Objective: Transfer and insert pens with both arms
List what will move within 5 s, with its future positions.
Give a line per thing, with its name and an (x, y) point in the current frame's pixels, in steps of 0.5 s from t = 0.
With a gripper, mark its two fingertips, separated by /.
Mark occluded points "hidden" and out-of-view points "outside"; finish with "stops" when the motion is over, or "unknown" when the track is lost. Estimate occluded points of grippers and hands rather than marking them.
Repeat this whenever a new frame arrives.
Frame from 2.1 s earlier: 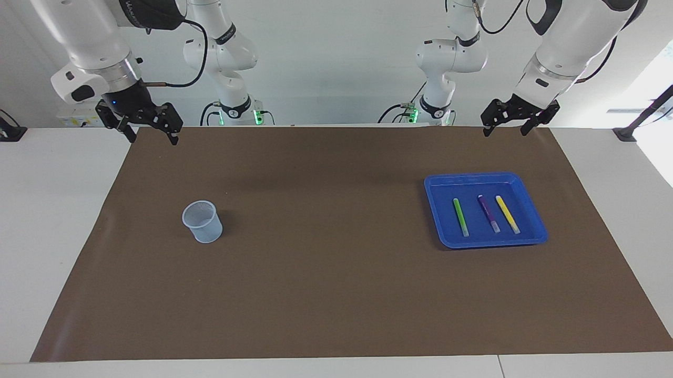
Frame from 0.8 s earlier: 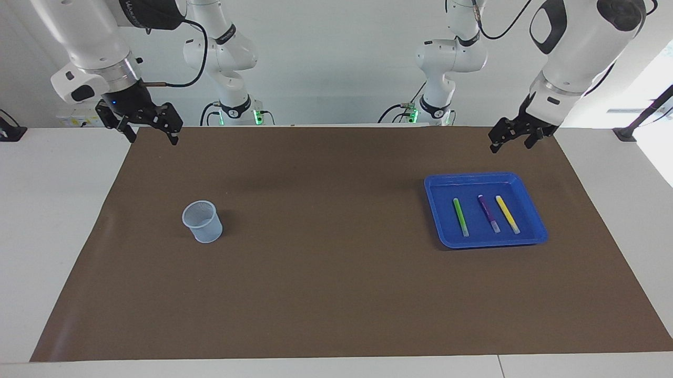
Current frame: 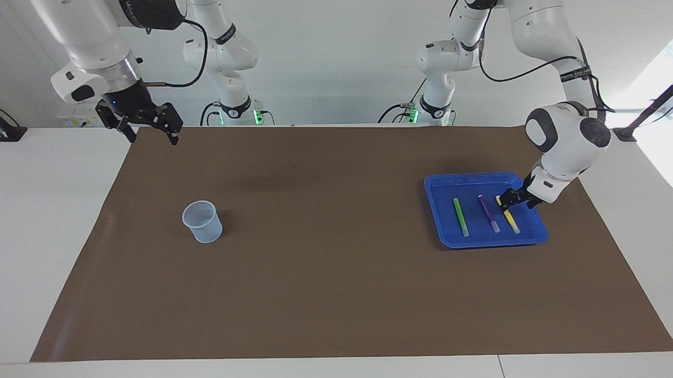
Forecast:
yellow pen: (508, 214) (508, 214) (508, 214) (508, 214) (508, 214) (506, 208) (494, 192) (450, 170) (402, 145) (362, 136) (347, 141)
robot's left gripper: (504, 210)/(529, 207) (502, 216)/(523, 214) (502, 219)/(520, 217) (504, 220)/(515, 219) (507, 220)/(512, 220) (513, 213)/(517, 212) (496, 198)/(500, 196) (454, 173)/(456, 169) (405, 150)/(405, 145) (364, 143)/(365, 138) (350, 148)/(349, 142)
robot's right gripper: (135, 139)/(174, 142) (135, 139)/(174, 142) (135, 139)/(174, 142) (135, 139)/(174, 142) (135, 139)/(174, 142) (135, 140)/(174, 142) (143, 141)/(183, 143) (183, 146)/(218, 144) (242, 141)/(270, 141) (291, 132)/(319, 132) (314, 133)/(343, 131)

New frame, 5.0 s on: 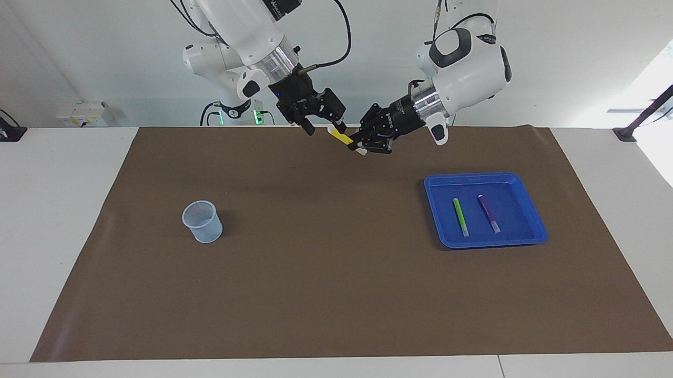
yellow pen: (347, 141) (347, 143) (345, 144) (335, 150) (285, 170) (209, 189) (192, 203) (194, 209) (200, 216) (204, 225) (204, 225)
robot's left gripper: (350, 148)/(349, 142) (350, 150)/(349, 145) (348, 151)/(346, 146) (352, 156)/(347, 141) (362, 162)/(351, 132) (386, 171)/(374, 142) (424, 180)/(418, 155) (462, 182)/(465, 161) (475, 185)/(490, 172) (481, 197)/(506, 192) (476, 208)/(504, 207)
robot's right gripper: (314, 133)/(343, 131) (318, 135)/(342, 134) (330, 138)/(336, 137) (327, 140)/(332, 140) (271, 169)/(276, 168) (192, 183)/(198, 183) (180, 197)/(186, 196) (187, 205)/(193, 204) (191, 207)/(197, 206) (178, 206)/(207, 201) (169, 205)/(203, 200)

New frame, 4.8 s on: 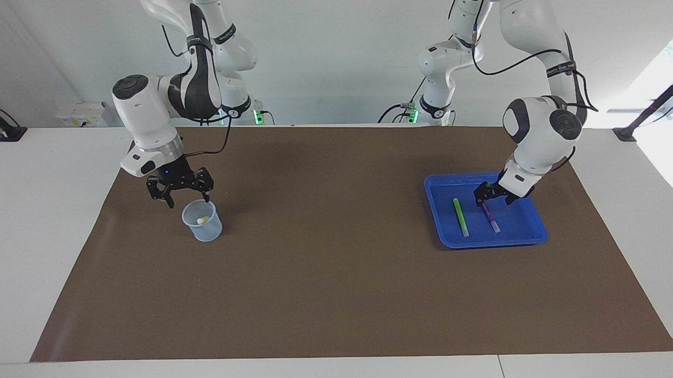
purple pen: (489, 213) (489, 213) (489, 213) (489, 213) (487, 214) (494, 209) (490, 194) (453, 173) (407, 153) (366, 144) (347, 143)
robot's left gripper: (480, 205)/(507, 203) (473, 210)/(499, 209) (472, 213)/(498, 212) (478, 215)/(493, 215) (484, 217)/(489, 217) (492, 213)/(497, 212) (489, 198)/(492, 197) (455, 179)/(456, 175) (404, 156)/(404, 151) (359, 148)/(359, 143) (344, 149)/(343, 144)
robot's right gripper: (174, 206)/(206, 201) (158, 188)/(194, 186) (167, 167)/(206, 167) (154, 156)/(193, 157) (152, 143)/(191, 145) (153, 143)/(191, 145) (159, 145)/(197, 146) (162, 146)/(200, 146) (190, 151)/(225, 145) (257, 142)/(288, 133) (298, 136)/(330, 126)

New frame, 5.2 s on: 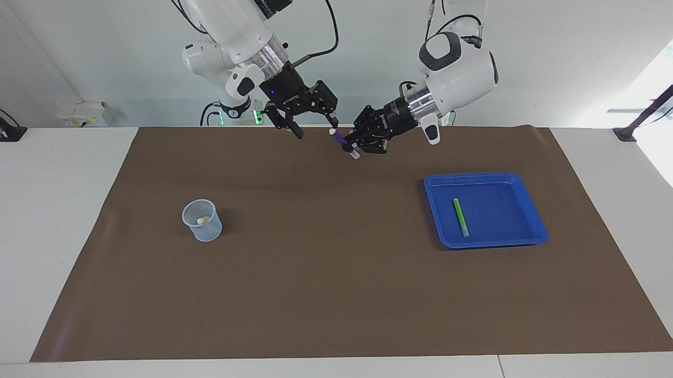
purple pen: (344, 144) (344, 144) (344, 145) (340, 149) (318, 162) (253, 187) (201, 197) (193, 205) (196, 215) (203, 222) (203, 222)
robot's left gripper: (344, 149)/(343, 144) (345, 150)/(343, 145) (345, 150)/(344, 145) (345, 152)/(343, 146) (358, 163)/(348, 138) (376, 171)/(363, 143) (401, 180)/(394, 155) (427, 180)/(437, 163) (451, 188)/(477, 184) (449, 205)/(476, 206) (448, 209)/(474, 211)
robot's right gripper: (303, 136)/(336, 126) (312, 143)/(344, 132) (326, 143)/(342, 138) (334, 143)/(340, 141) (312, 158)/(318, 156) (236, 186)/(242, 185) (192, 194)/(199, 194) (186, 205)/(193, 204) (192, 215)/(198, 215) (176, 217)/(204, 215) (151, 184)/(189, 182)

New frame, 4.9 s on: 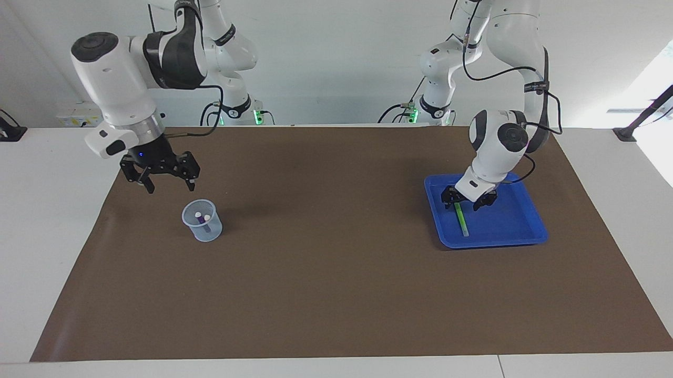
green pen: (461, 217) (461, 217) (461, 217) (462, 216) (472, 206) (451, 189) (407, 170) (355, 152) (318, 143) (305, 143) (305, 144)
robot's left gripper: (448, 209)/(474, 210) (447, 216)/(472, 218) (452, 220)/(469, 221) (460, 219)/(465, 220) (470, 211)/(475, 211) (459, 195)/(462, 192) (411, 177)/(412, 172) (356, 155)/(357, 150) (309, 148)/(308, 143) stops
robot's right gripper: (153, 190)/(191, 188) (151, 153)/(191, 151) (164, 142)/(203, 142) (158, 138)/(198, 138) (156, 138)/(197, 138) (157, 137)/(197, 138) (165, 137)/(203, 138) (177, 137)/(213, 137) (236, 135)/(267, 133) (273, 135)/(304, 132) (279, 139)/(302, 137)

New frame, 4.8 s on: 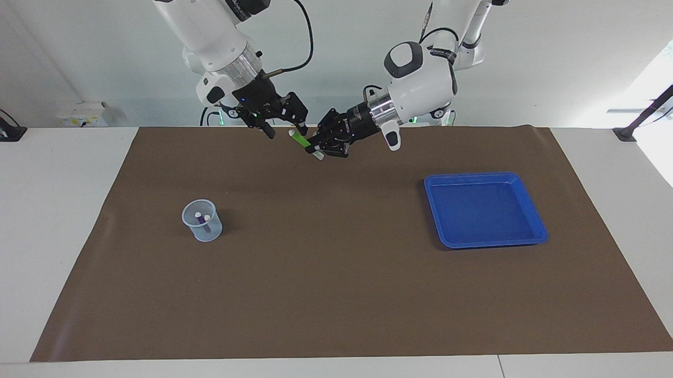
green pen: (306, 144) (304, 145) (303, 146) (294, 151) (248, 169) (207, 185) (189, 200) (188, 211) (191, 215) (198, 213) (204, 210)
robot's left gripper: (307, 151)/(306, 146) (304, 151)/(303, 146) (304, 152)/(303, 147) (308, 157)/(300, 132) (315, 163)/(306, 136) (347, 180)/(338, 156) (366, 188)/(367, 167) (390, 188)/(407, 174) (427, 187)/(454, 176) (435, 187)/(462, 176) (447, 186)/(476, 175)
robot's right gripper: (275, 136)/(305, 133) (289, 142)/(297, 141) (290, 142)/(296, 142) (282, 146)/(288, 146) (231, 164)/(237, 164) (187, 180)/(194, 180) (175, 195)/(182, 195) (176, 211)/(182, 210) (182, 217)/(190, 215) (160, 215)/(195, 210) (146, 193)/(184, 190)

